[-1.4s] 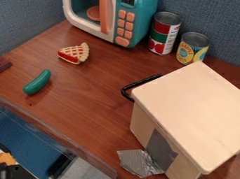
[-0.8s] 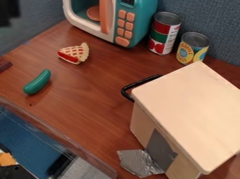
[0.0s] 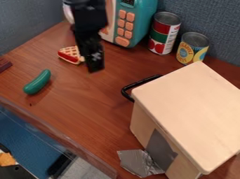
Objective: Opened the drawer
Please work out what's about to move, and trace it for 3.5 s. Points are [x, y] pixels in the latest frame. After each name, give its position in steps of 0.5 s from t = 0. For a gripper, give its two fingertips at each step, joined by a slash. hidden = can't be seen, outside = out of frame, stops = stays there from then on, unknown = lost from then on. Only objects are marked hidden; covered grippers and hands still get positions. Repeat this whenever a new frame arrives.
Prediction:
red-fronted wooden drawer with black handle: [180, 117] [180, 117] [180, 117] [180, 117] [175, 112] [164, 102] [153, 92] [144, 84]
black robot gripper: [91, 72]/[102, 69] [103, 77]/[116, 76] [115, 82]/[129, 83] [125, 87]/[139, 90] [122, 87]/[131, 88] [112, 76]/[120, 76] [102, 64]/[110, 64] [93, 55]/[102, 54]

